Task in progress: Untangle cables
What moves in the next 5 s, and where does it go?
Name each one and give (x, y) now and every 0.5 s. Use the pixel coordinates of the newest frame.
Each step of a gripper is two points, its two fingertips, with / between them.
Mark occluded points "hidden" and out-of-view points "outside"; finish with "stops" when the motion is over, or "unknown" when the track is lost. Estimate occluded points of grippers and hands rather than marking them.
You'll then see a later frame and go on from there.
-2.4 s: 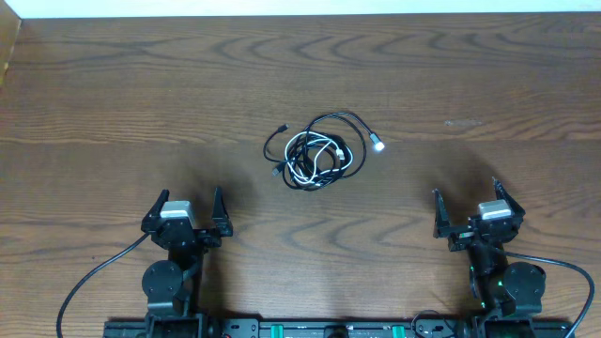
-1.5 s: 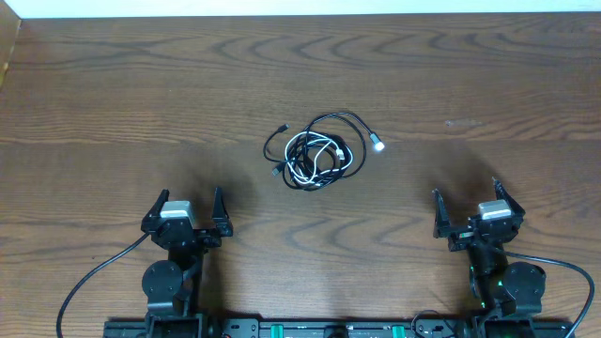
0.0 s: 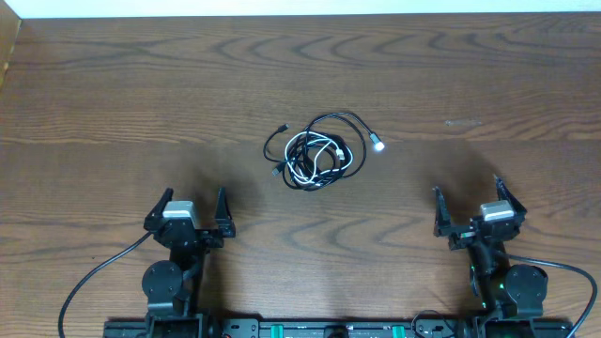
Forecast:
robot's left gripper: (173, 190)/(222, 190) (186, 184)/(234, 190) (194, 151)/(243, 163) (199, 132)/(246, 141) (204, 129)/(249, 138) (208, 129)/(253, 138) (237, 113)/(274, 121) (255, 113)/(290, 122) (294, 128)/(324, 138) (313, 142)/(337, 151) (323, 148)/(325, 149)
robot's right gripper: (438, 191)/(492, 181) (415, 202)/(465, 177) (410, 196)/(455, 163) (408, 156)/(447, 125) (406, 151)/(445, 127) (405, 149)/(443, 130) (414, 141)/(457, 131) (424, 136)/(470, 133) (439, 138)/(486, 141) (439, 141)/(486, 147) (437, 141)/(484, 148)

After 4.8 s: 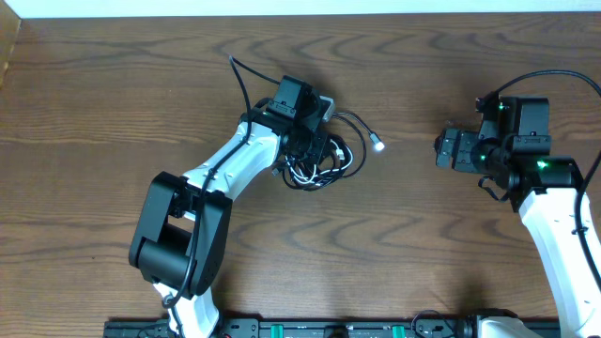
white cable: (317, 158) (317, 153) (333, 127) (307, 108) (300, 84) (297, 100) (304, 109) (311, 118) (321, 124) (342, 118) (332, 137)
black cable bundle: (318, 153) (319, 154) (335, 148) (321, 160) (317, 160) (311, 176) (310, 172) (309, 168) (316, 163) (359, 157) (364, 163)
robot's left gripper: (319, 147)/(330, 151) (322, 127)/(323, 128) (318, 83)/(320, 83) (313, 53)/(315, 54) (293, 30)/(295, 30) (280, 8)/(281, 8) (273, 7)/(275, 7) (274, 18)/(275, 17) (269, 67)/(271, 66) (267, 89)/(269, 89) (267, 99)/(269, 99)
robot's right gripper: (437, 142)/(484, 148) (424, 132)/(464, 136) (380, 130)/(409, 131) (347, 135)/(370, 129) (336, 136)/(357, 132) (312, 138)/(326, 121) (294, 152)/(308, 131) (295, 137)/(295, 136) (349, 124)/(349, 124) (370, 109)/(370, 109) (367, 132)/(367, 132)

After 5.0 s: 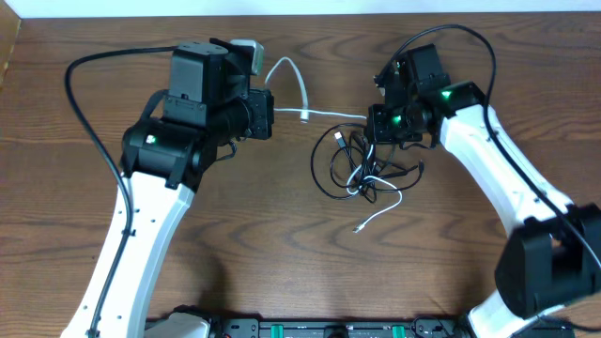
white cable: (332, 137) (351, 154) (375, 172) (377, 169) (378, 169) (379, 170) (379, 170) (379, 170) (380, 170) (381, 171) (384, 174)
black cable bundle: (364, 163) (372, 163) (373, 166) (376, 164) (377, 164) (377, 164) (377, 165) (377, 165) (378, 166) (379, 166) (383, 168)
robot's left gripper: (267, 99)/(269, 99) (284, 118)/(292, 121) (278, 111)/(303, 123) (305, 138)/(327, 152) (347, 142)/(367, 151) (362, 164)/(382, 159) (385, 166)/(404, 160) (384, 169)/(405, 164) (385, 178)/(407, 175) (392, 174)/(413, 171) (396, 180)/(415, 178)
robot's right gripper: (367, 132)/(367, 132) (367, 132)/(395, 135) (372, 132)/(408, 133) (414, 124)/(455, 128) (426, 124)/(469, 130) (447, 126)/(493, 132) stops

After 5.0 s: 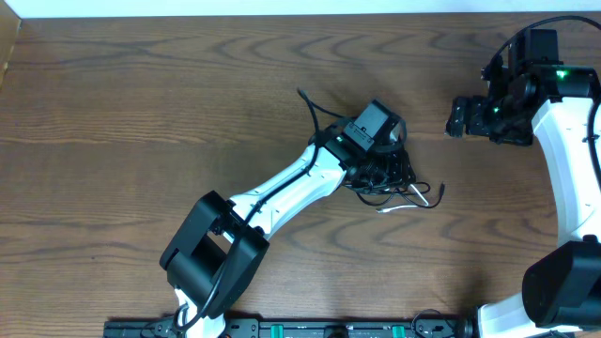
white cable: (384, 174) (384, 175) (386, 178) (385, 170) (381, 161) (339, 138) (270, 101) (278, 125) (288, 125) (299, 118) (309, 117)
black cable bundle: (383, 168) (383, 169) (383, 170) (383, 164) (384, 175) (348, 176) (288, 162) (284, 186) stops
robot's left gripper: (396, 180)/(415, 178) (392, 188)/(411, 186) (390, 193)/(406, 191) (393, 182)/(395, 182) (381, 137)/(383, 138) (318, 42)/(320, 42) outside outside outside outside outside
robot's right gripper: (448, 127)/(494, 134) (448, 127)/(494, 134) (448, 127)/(494, 134) (448, 127)/(495, 134) (412, 118)/(454, 121) (388, 117)/(428, 116) (388, 113)/(427, 112) (381, 112)/(420, 109) (367, 113)/(405, 107) (368, 112)/(407, 106) (362, 103)/(399, 95)

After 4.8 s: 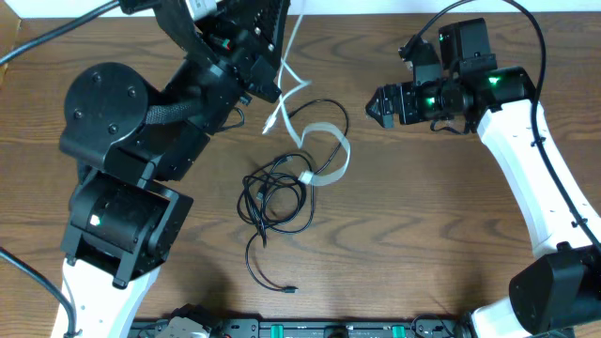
white cable: (306, 115) (314, 121) (398, 161) (414, 178) (419, 188) stops
robot's left gripper: outside outside (456, 111)/(458, 112) (401, 164)/(419, 173) (342, 125)/(382, 146) (218, 91)/(268, 94) stops
robot's right gripper: (367, 108)/(407, 101) (394, 94)/(430, 91) (489, 90)/(527, 103) (481, 93)/(520, 105) (455, 98)/(494, 106) (409, 121)/(453, 117) (406, 123)/(451, 118) (387, 134)/(430, 121) (380, 156)/(420, 138) (378, 177)/(409, 158) (376, 182)/(401, 164)

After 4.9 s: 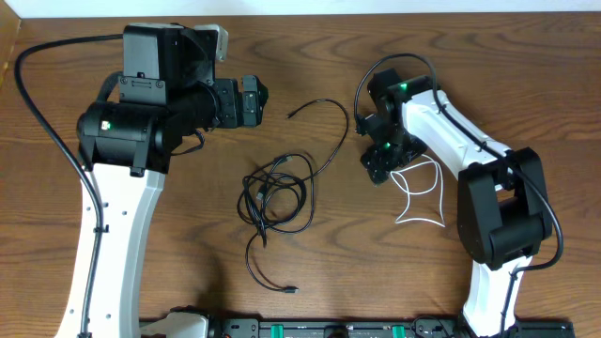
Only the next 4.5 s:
white cable: (418, 187) (413, 190) (408, 162) (519, 84) (575, 80) (534, 55) stops
robot's left gripper: (214, 91)/(264, 93) (214, 91)/(264, 93) (213, 91)/(264, 93) (213, 90)/(264, 93) (213, 89)/(264, 92) (213, 87)/(264, 90) (213, 87)/(264, 90) (213, 91)/(264, 95) (213, 116)/(263, 125) (216, 116)/(265, 125)
robot's right gripper: (375, 180)/(401, 163) (386, 183)/(399, 173) (408, 125)/(408, 125) (559, 45)/(559, 45) outside (546, 23)/(562, 27) (536, 17)/(583, 29) (531, 18)/(581, 31) (452, 60)/(493, 69) (436, 65)/(479, 71)

